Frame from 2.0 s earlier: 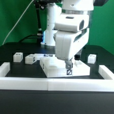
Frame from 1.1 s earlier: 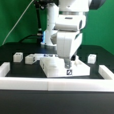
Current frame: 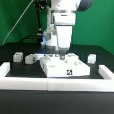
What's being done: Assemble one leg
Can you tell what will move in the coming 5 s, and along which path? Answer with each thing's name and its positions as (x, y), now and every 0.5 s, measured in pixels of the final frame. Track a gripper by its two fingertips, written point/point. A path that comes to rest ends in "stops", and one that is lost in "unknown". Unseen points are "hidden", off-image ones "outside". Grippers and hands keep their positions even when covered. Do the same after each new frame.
white square tabletop: (64, 66) (64, 66) (64, 66) (64, 66) (63, 66) (63, 66) (63, 65) (68, 70) (79, 73) (84, 74) (84, 74)
gripper: (62, 60)/(61, 56) (60, 55)/(59, 51) (59, 56)/(58, 52) (54, 61)/(51, 56) (53, 63)/(51, 59) (52, 61)/(52, 60) (52, 61)/(51, 60) (57, 64)/(57, 64) (66, 68)/(66, 67) (72, 68)/(71, 68) (72, 71)/(70, 66)

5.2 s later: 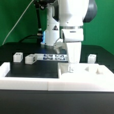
gripper: (72, 71)/(70, 66) (72, 63)/(71, 59) (71, 53)/(71, 50) (67, 53)/(74, 51) (70, 54)/(82, 52) (69, 54)/(84, 53) (80, 54)/(94, 54) (81, 54)/(95, 54) (83, 52)/(98, 53) (83, 53)/(97, 53) (84, 53)/(98, 54)

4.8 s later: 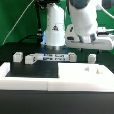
white table leg with tags: (92, 59) (92, 59) (92, 59) (90, 59) (90, 55) (89, 50) (89, 50) (86, 51) (89, 49) (94, 49) (94, 48)
gripper: (84, 52)/(98, 53) (84, 56)/(98, 57) (84, 58)/(98, 59) (88, 58)/(94, 59) (88, 58)/(94, 59) (86, 46)/(92, 46) (85, 51)/(91, 51) (82, 47)/(89, 47) (84, 47)/(91, 47) (90, 45)/(97, 44) (91, 44)/(98, 44)

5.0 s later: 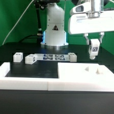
white table leg with tags: (94, 48) (95, 45) (96, 46) (98, 47) (103, 55) (103, 60) (103, 63) (104, 65) stops
gripper: (91, 44)/(98, 44) (92, 40)/(99, 40) (92, 40)/(99, 40) (94, 41)/(102, 40) (100, 50)/(108, 49) (100, 53)/(108, 53) (99, 57)/(108, 56) (99, 59)/(108, 58) (95, 59)/(112, 59) (94, 59)/(112, 59) (94, 56)/(112, 55)

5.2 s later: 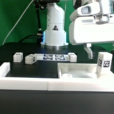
gripper: (95, 58)/(113, 56) (96, 57)/outside (102, 56)/(110, 55) (101, 56)/(111, 55) (100, 56)/(110, 56) (101, 56)/(108, 57) (96, 56)/(113, 57) (93, 57)/outside (98, 58)/outside (96, 59)/outside (102, 58)/(110, 57)

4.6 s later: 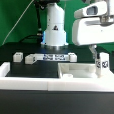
gripper: (96, 59)/outside (102, 58)/(110, 57) (100, 58)/(109, 58) (98, 58)/(107, 59) (99, 58)/(105, 59) (96, 57)/(109, 60) (93, 58)/(113, 59) (94, 57)/outside (94, 58)/outside (100, 58)/(109, 58) (100, 57)/(109, 58)

